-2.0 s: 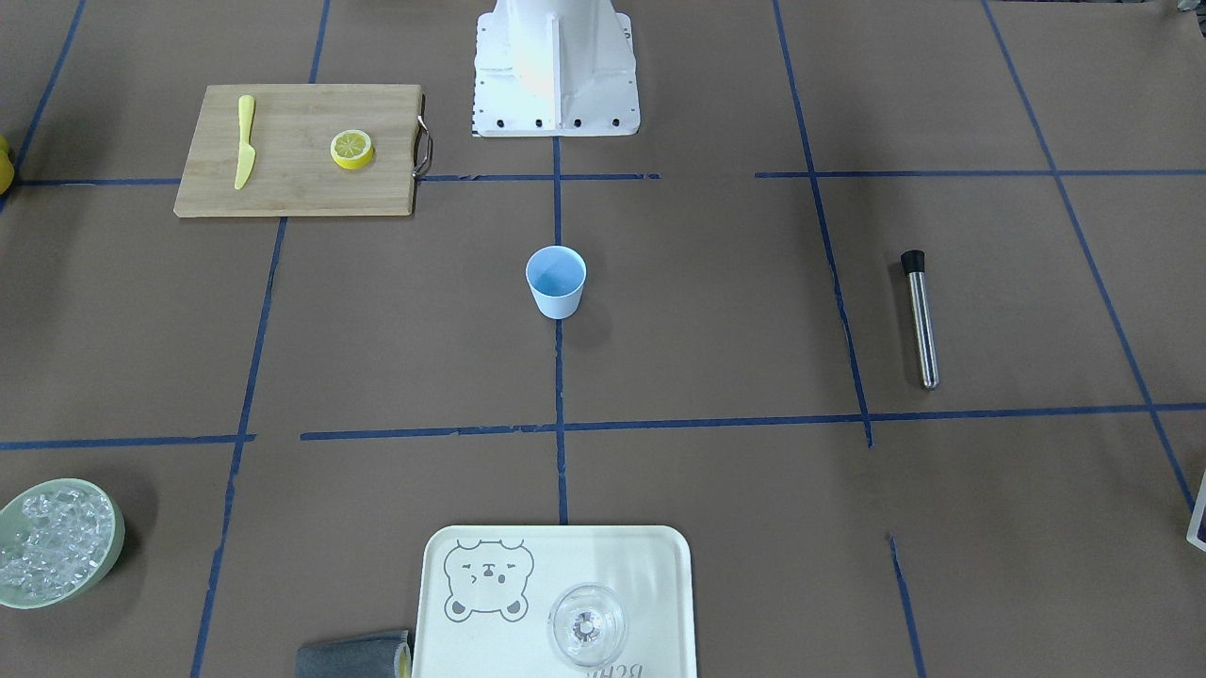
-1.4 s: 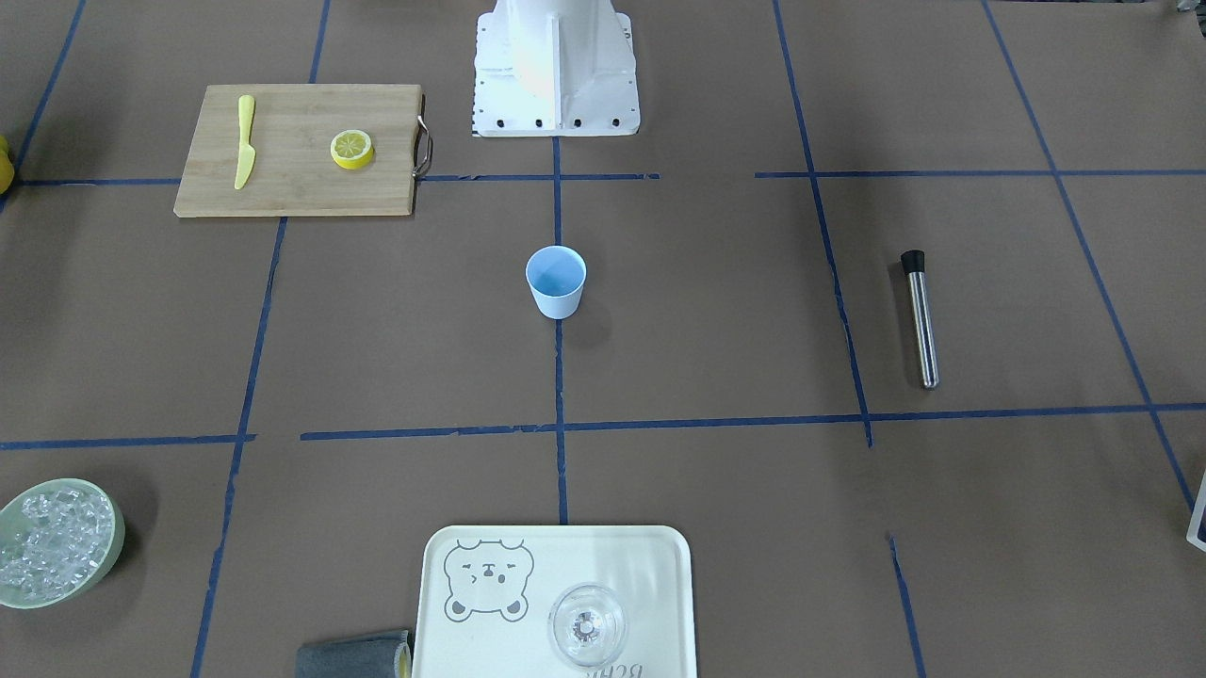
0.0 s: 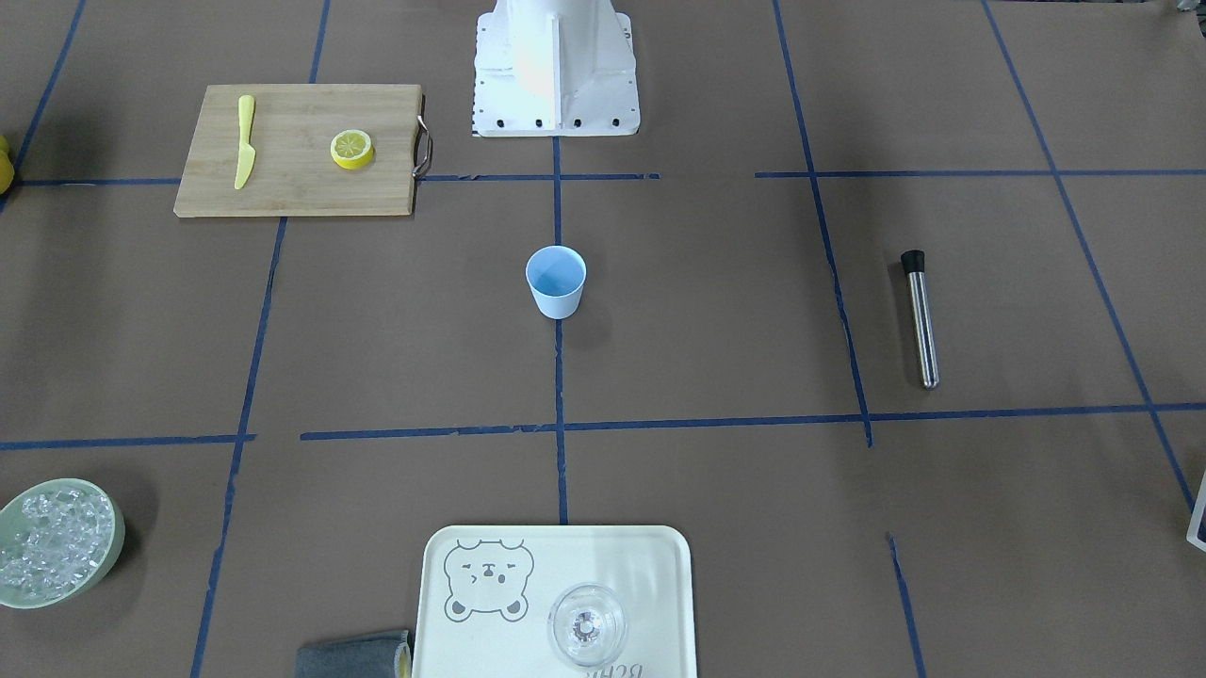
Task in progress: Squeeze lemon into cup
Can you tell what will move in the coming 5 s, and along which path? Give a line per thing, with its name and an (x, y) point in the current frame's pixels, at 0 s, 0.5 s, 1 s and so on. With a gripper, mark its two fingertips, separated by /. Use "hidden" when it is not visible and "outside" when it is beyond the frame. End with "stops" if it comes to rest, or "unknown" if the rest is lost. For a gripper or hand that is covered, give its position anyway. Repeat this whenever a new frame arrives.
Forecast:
robot's right gripper: outside outside (132, 182)/(50, 200) (303, 157)/(233, 164) (374, 144)/(312, 151) (387, 141)/(328, 148) (383, 149)/(324, 154) (380, 152)/(322, 157) (378, 154)/(327, 158) (377, 154)/(338, 158) (385, 137)/(345, 143)

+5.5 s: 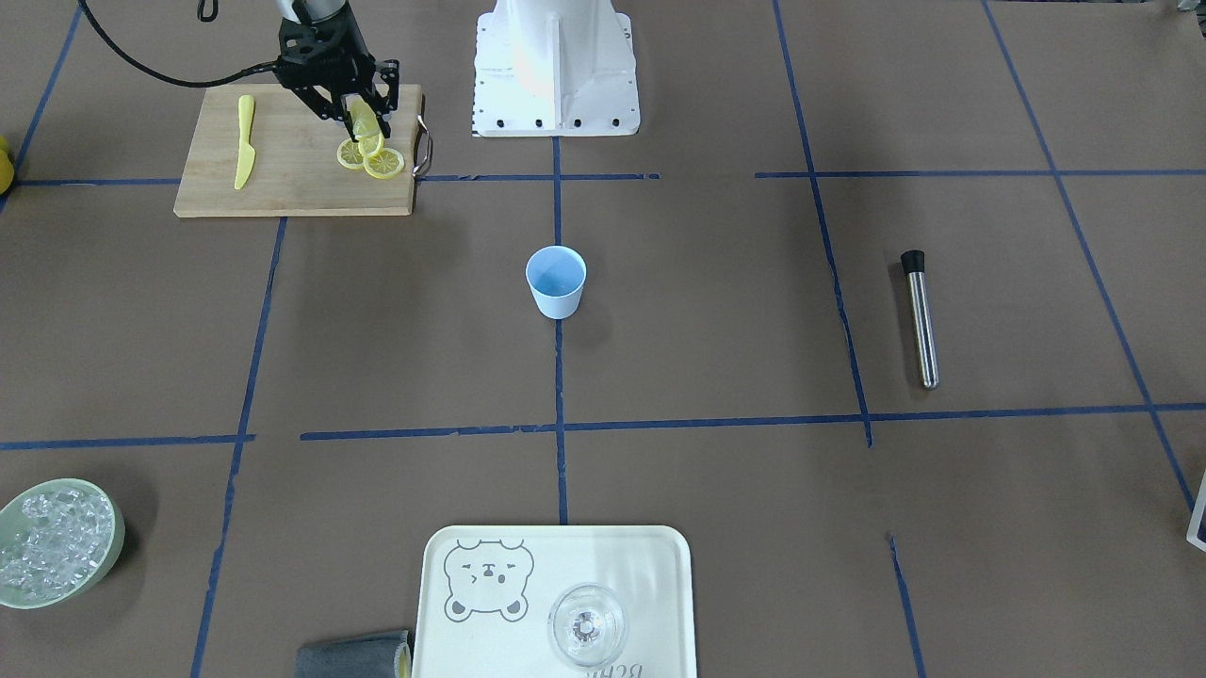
lemon slices: (366, 126) (414, 139) (490, 181) (553, 220) (557, 247) (560, 269) (559, 274) stops
robot's right gripper: (387, 138)/(360, 142) (438, 149)/(409, 151) (515, 186)/(485, 186) (579, 238)/(548, 236) (586, 269)/(555, 267) (577, 269)/(543, 266) (591, 258)/(522, 252) (510, 258)/(435, 263) (326, 316)/(237, 335) (75, 306)/outside outside

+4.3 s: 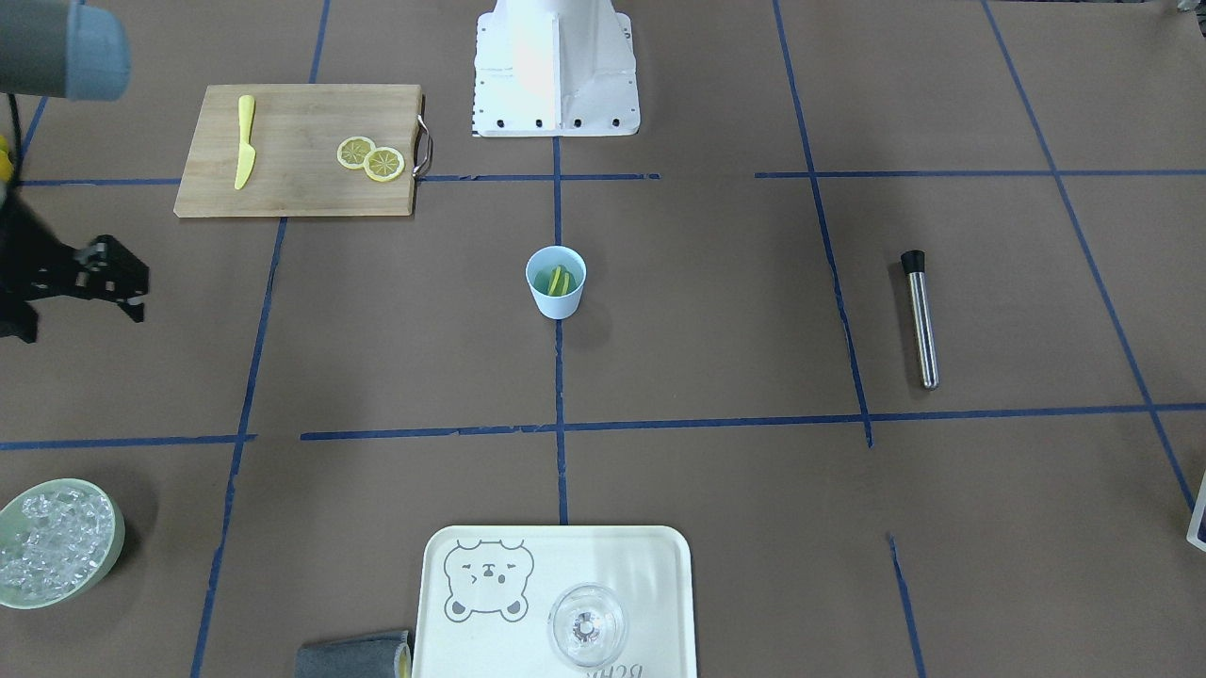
steel muddler with black tip: (920, 318) (920, 318) (920, 318) (920, 318) (920, 318) (920, 318) (920, 318) (922, 320) (914, 320) (872, 324) (788, 322)
robot's left gripper: outside outside (1143, 291)/(1069, 255) (1044, 333)/(980, 314) (987, 362)/(942, 353) (954, 363)/(921, 356) (947, 364)/(914, 356) (940, 365)/(909, 358) (927, 365)/(908, 360) (882, 373)/(861, 364) (784, 365)/(761, 350)
robot's right gripper: (151, 319)/(54, 338) outside outside outside outside outside outside outside outside stops

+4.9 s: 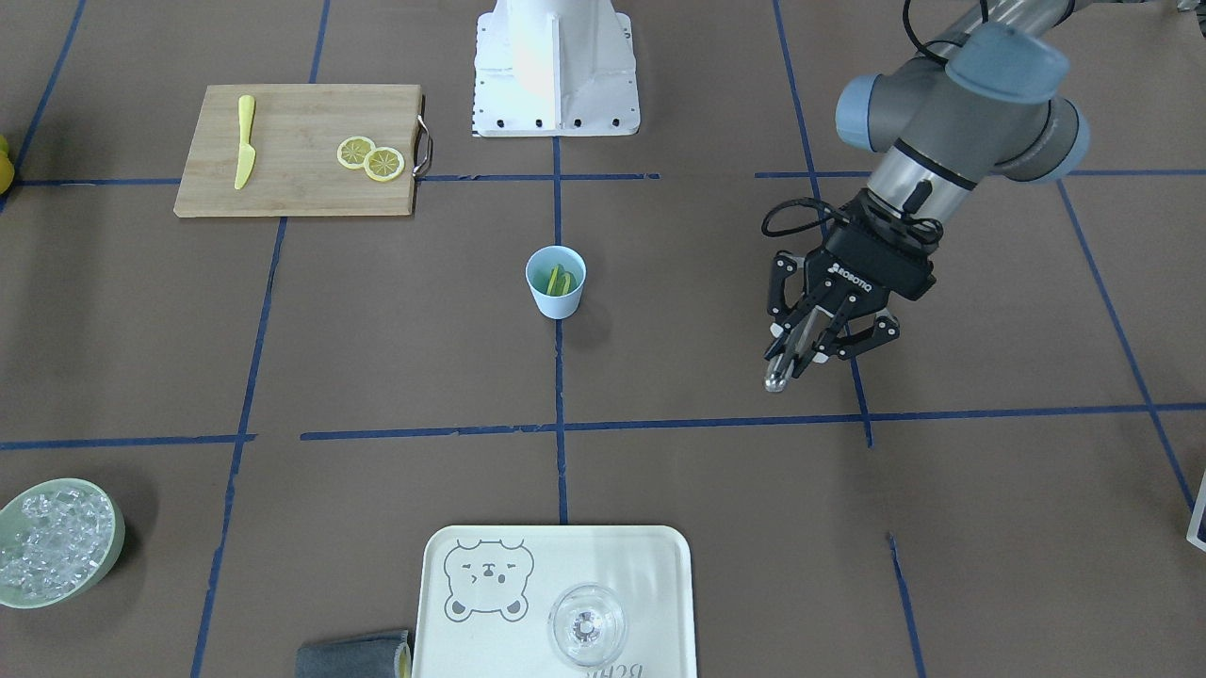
steel muddler with black tip: (801, 333) (734, 270) (672, 233) (613, 214) (555, 194) (517, 196) (505, 207) (520, 223) (527, 231) (533, 240) (540, 244)
robot's left gripper: (794, 374)/(772, 360) (737, 304)/(714, 285) (666, 194)/(647, 169) (599, 169)/(584, 146) (537, 175)/(523, 154) (484, 187)/(471, 167) (483, 194)/(470, 175) (501, 210)/(488, 192) (507, 216)/(494, 199) (515, 229)/(502, 212) (520, 246)/(507, 230)

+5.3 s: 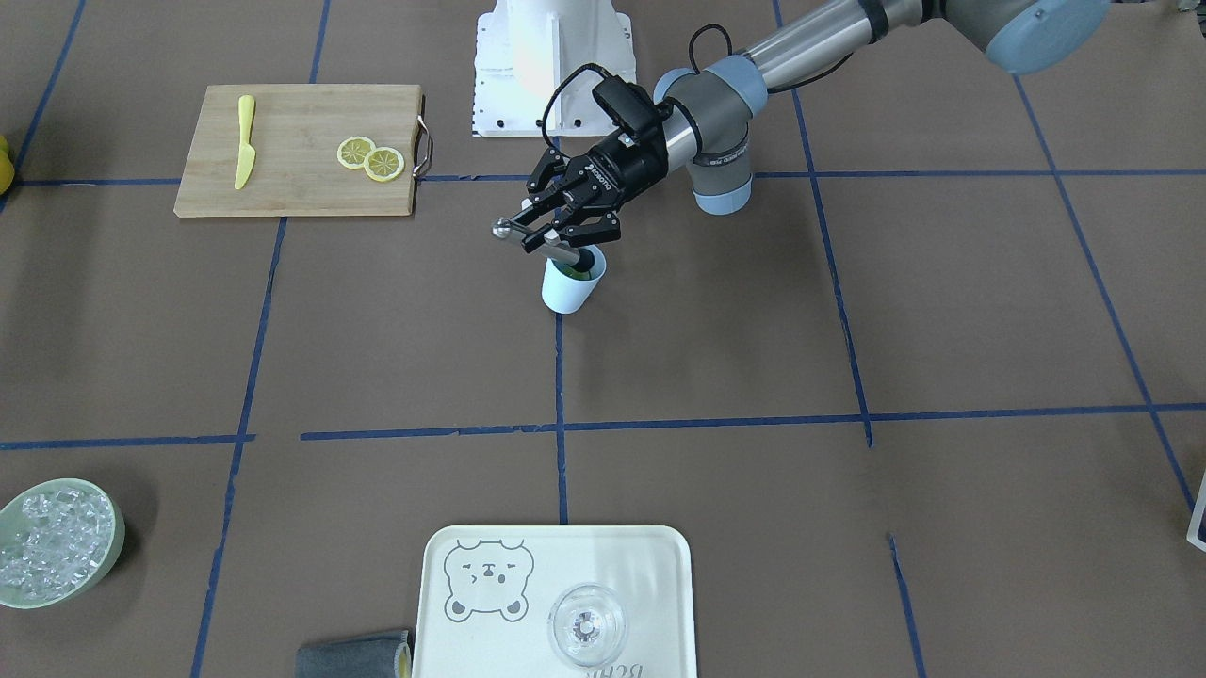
steel muddler with black tip: (545, 243) (536, 216) (544, 211) (590, 254) (643, 294) (774, 295) (905, 296) (927, 301) (927, 308) (915, 312) (908, 315)
robot's left gripper: (519, 247)/(507, 231) (505, 204)/(491, 186) (516, 211)/(499, 193) (572, 285)/(553, 271) (713, 347)/(693, 335) (876, 358)/(853, 348) (939, 345)/(915, 343) (953, 346)/(932, 347) (941, 354)/(921, 354) (930, 352)/(910, 352) (953, 352)/(894, 351)

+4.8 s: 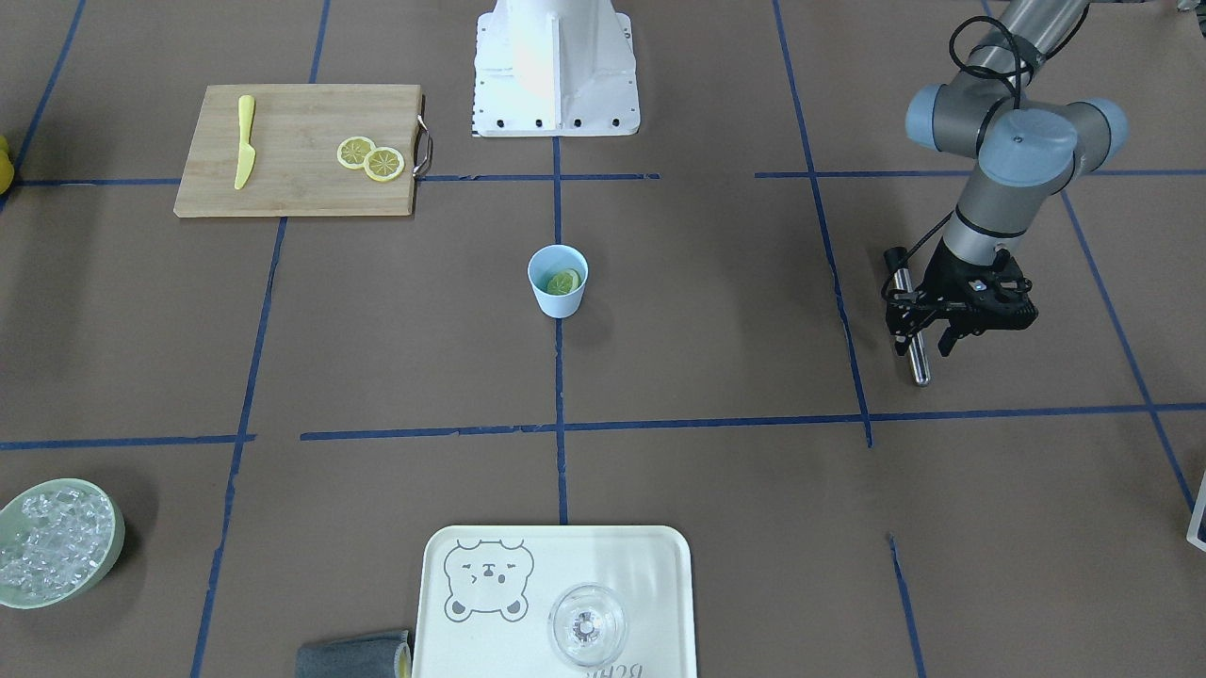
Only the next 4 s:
robot's left gripper: (940, 354)/(903, 354) (955, 349)/(889, 345) (1063, 350)/(985, 333) outside/(1185, 283) outside outside outside outside outside

